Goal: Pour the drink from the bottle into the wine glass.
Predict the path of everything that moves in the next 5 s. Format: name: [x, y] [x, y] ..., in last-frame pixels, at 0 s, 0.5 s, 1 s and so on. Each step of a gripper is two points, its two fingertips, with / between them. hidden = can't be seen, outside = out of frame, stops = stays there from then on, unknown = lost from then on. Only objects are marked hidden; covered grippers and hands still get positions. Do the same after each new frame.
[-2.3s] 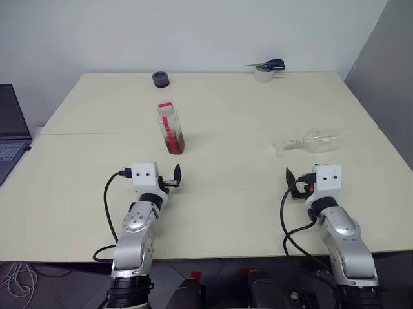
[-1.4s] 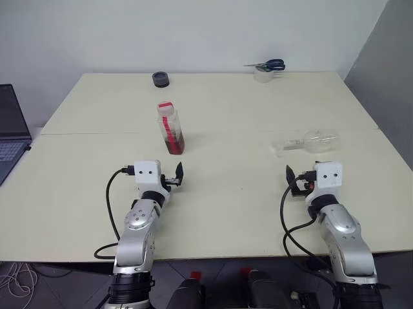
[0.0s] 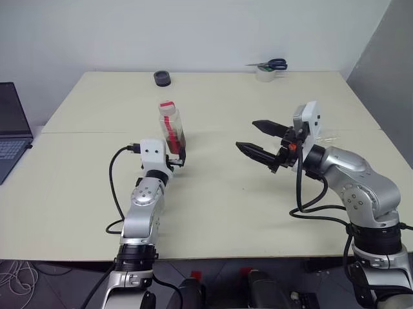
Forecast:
clear bottle with red tape and dark drink: [172, 129] [172, 129] [172, 129] [172, 129] [173, 129] [173, 129] [219, 118] [232, 128] [245, 138] [248, 140] [249, 140]
white bottle cap with red stripe: [167, 108] [167, 108] [167, 108] [167, 108] [168, 107] [168, 107] [221, 95] [234, 103] [248, 110] [251, 112] [252, 113]
left gripper: [183, 145]/[152, 145] [184, 138]/[155, 138] [187, 130]/[158, 130] [187, 128]/[159, 128] [185, 127]/[161, 127] [182, 127]/[164, 127] [230, 123]/[214, 117] [243, 135]/[229, 126] [256, 147]/[245, 135] [259, 149]/[248, 137] [260, 150]/[249, 138]
right gripper: [236, 143]/[252, 122] [235, 140]/[252, 119] [236, 137]/[254, 117] [237, 137]/[255, 117] [237, 137]/[256, 117] [237, 137]/[257, 117] [218, 105]/[243, 88] [226, 111]/[248, 92] [234, 117]/[254, 95] [229, 120]/[248, 100] [233, 118]/[248, 103]

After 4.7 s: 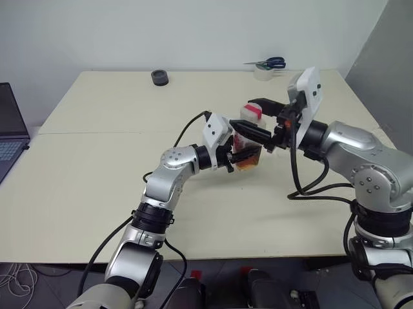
clear bottle with red tape and dark drink: [248, 140] [249, 141] [230, 139] [242, 151] [243, 147] [245, 144] [246, 144] [234, 141] [239, 149] [234, 137] [237, 137]
white bottle cap with red stripe: [251, 113] [252, 114] [230, 106] [243, 120] [242, 117] [246, 113] [247, 112] [232, 105] [239, 112] [234, 103] [237, 104]
left gripper: [259, 149]/[248, 137] [261, 151]/[249, 138] [243, 156]/[237, 137] [257, 170]/[252, 150] [254, 164]/[247, 145] [259, 158]/[250, 141] [259, 158]/[251, 141] [250, 160]/[244, 141] [256, 169]/[250, 149] [249, 151]/[241, 135] [252, 152]/[244, 135]
right gripper: [229, 121]/[247, 102] [236, 117]/[248, 104] [213, 115]/[219, 97] [213, 116]/[220, 83] [220, 131]/[237, 98] [216, 118]/[237, 89] [220, 115]/[234, 95] [206, 109]/[210, 91] [217, 118]/[219, 88] [232, 117]/[247, 87] [221, 113]/[239, 82]

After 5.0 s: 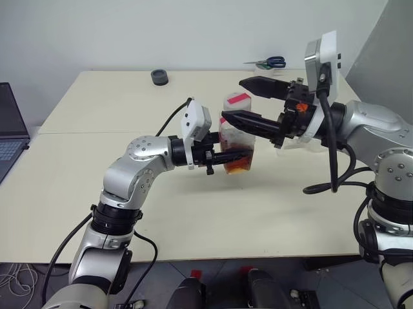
clear bottle with red tape and dark drink: [237, 137] [237, 137] [234, 143] [227, 139] [222, 148] [223, 147] [225, 146] [226, 145] [226, 145] stops
white bottle cap with red stripe: [237, 104] [237, 104] [234, 108] [212, 97] [216, 117] [219, 116] [221, 116] [222, 116] [223, 116] [224, 116] [227, 117]
left gripper: [252, 152]/[244, 135] [252, 152]/[244, 135] [250, 160]/[244, 142] [248, 164]/[241, 142] [239, 167]/[233, 147] [239, 164]/[232, 146] [239, 161]/[232, 144] [239, 160]/[232, 142] [240, 160]/[233, 142] [241, 160]/[233, 142] [243, 163]/[236, 145]
right gripper: [221, 113]/[239, 82] [224, 106]/[234, 89] [221, 112]/[226, 93] [201, 103]/[198, 82] [248, 117]/[258, 88] [230, 119]/[243, 90] [212, 122]/[227, 91] [207, 122]/[223, 92] [207, 125]/[223, 95] [211, 122]/[221, 103] [214, 124]/[222, 106]

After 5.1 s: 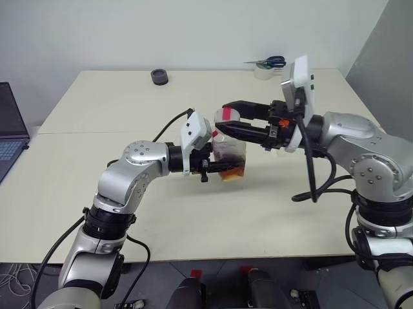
clear bottle with red tape and dark drink: [230, 147] [233, 153] [234, 148] [231, 143] [235, 142] [238, 139] [236, 141] [235, 142] stops
white bottle cap with red stripe: [227, 118] [233, 122] [234, 117] [227, 107] [231, 106] [235, 105] [235, 108] [234, 109] stops
left gripper: [243, 164]/[236, 145] [248, 171]/[243, 151] [248, 167]/[242, 147] [247, 161]/[241, 142] [251, 159]/[245, 140] [253, 156]/[247, 138] [252, 158]/[245, 140] [251, 159]/[244, 140] [250, 160]/[244, 141] stops
right gripper: [215, 124]/[222, 107] [221, 131]/[226, 111] [225, 127]/[224, 102] [220, 119]/[219, 93] [230, 123]/[234, 87] [218, 112]/[230, 78] [220, 118]/[233, 83] [229, 120]/[243, 87] [237, 122]/[251, 90] [238, 128]/[250, 96] [227, 124]/[239, 92]

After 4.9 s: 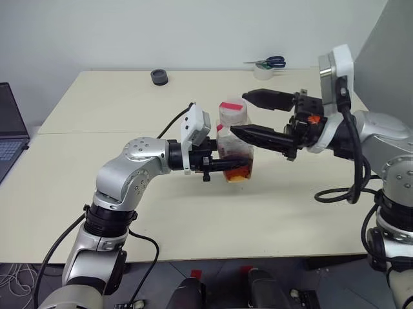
white bottle cap with red stripe: [233, 111] [233, 112] [233, 112] [233, 112] [234, 111] [236, 107] [242, 88] [264, 75] [320, 162] [315, 179] [315, 183]
right gripper: [230, 128]/[242, 96] [232, 122]/[245, 91] [238, 120]/[251, 89] [232, 118]/[246, 87] [222, 115]/[235, 85] [218, 110]/[230, 82] [225, 88]/[236, 67] [248, 71]/[259, 58] [308, 149]/[321, 147] [305, 167]/[319, 163] [296, 169]/[326, 162]

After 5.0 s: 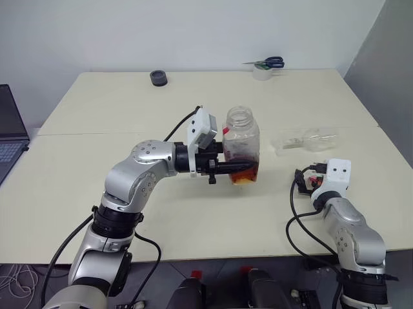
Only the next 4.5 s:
clear bottle with red tape and dark drink: [241, 145] [239, 143] [215, 123] [155, 99] [137, 114] [134, 124] [133, 128] stops
left gripper: [256, 165]/[249, 145] [252, 161]/[246, 142] [227, 136]/[214, 123] [167, 102]/[148, 100] [149, 113]/[129, 114] [145, 123]/[126, 124] [146, 134]/[123, 134] [148, 145]/[119, 145] [172, 165]/[144, 158] [227, 185]/[210, 159]
right gripper: [296, 169]/[326, 162] [290, 152]/[316, 137] [269, 130]/[285, 108] [239, 130]/[254, 104] [228, 125]/[245, 99] [227, 126]/[245, 99] [228, 130]/[246, 104] [229, 136]/[247, 111] [248, 145]/[269, 125] [288, 145]/[318, 141]

